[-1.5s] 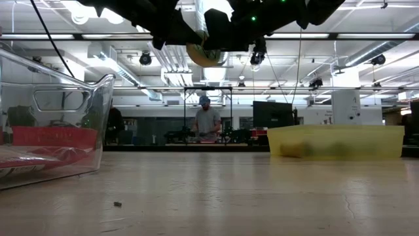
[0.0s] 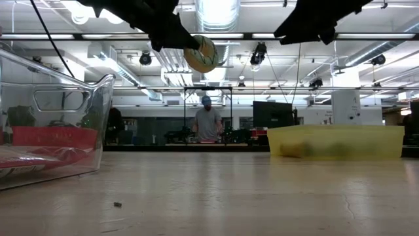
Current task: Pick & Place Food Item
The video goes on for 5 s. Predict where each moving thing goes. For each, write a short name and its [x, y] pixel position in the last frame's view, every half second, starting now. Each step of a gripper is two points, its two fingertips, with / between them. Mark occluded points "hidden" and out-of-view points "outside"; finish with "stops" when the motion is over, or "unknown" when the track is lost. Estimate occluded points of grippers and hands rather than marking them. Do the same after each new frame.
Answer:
round pale yellow food package: [201, 54] [152, 64] [103, 74] [84, 86] [74, 103] [72, 109] [71, 111] [71, 113] stops
robot's left gripper: [197, 48]/[199, 47] [167, 59]/[169, 59] [111, 70]/[114, 70] [84, 78]/[87, 79] [76, 90]/[79, 92] [76, 96]/[78, 97] [75, 103]/[77, 104] stops

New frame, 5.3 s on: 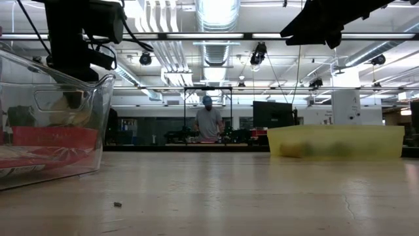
robot's left gripper: [74, 105]/[76, 107] [76, 103]/[79, 108] [74, 104]/[77, 109] [77, 96]/[81, 99] [130, 68]/[135, 67] [186, 23]/[189, 18] [217, 16]/[220, 10] [238, 20]/[240, 18] [241, 35]/[241, 35] [181, 38]/[181, 38] [133, 29]/[132, 28]

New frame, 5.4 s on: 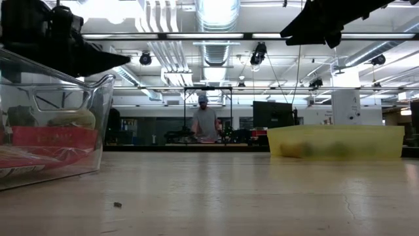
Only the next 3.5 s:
robot's left gripper: [130, 59]/[130, 59] [132, 70]/[132, 70] [132, 70]/[132, 70] [131, 75]/[131, 75] [131, 81]/[130, 81] stops
robot's right gripper: [280, 36]/[286, 44] [287, 26]/[289, 36] [316, 29]/[312, 41] [331, 33]/[325, 45] [330, 43]/[324, 53] stops

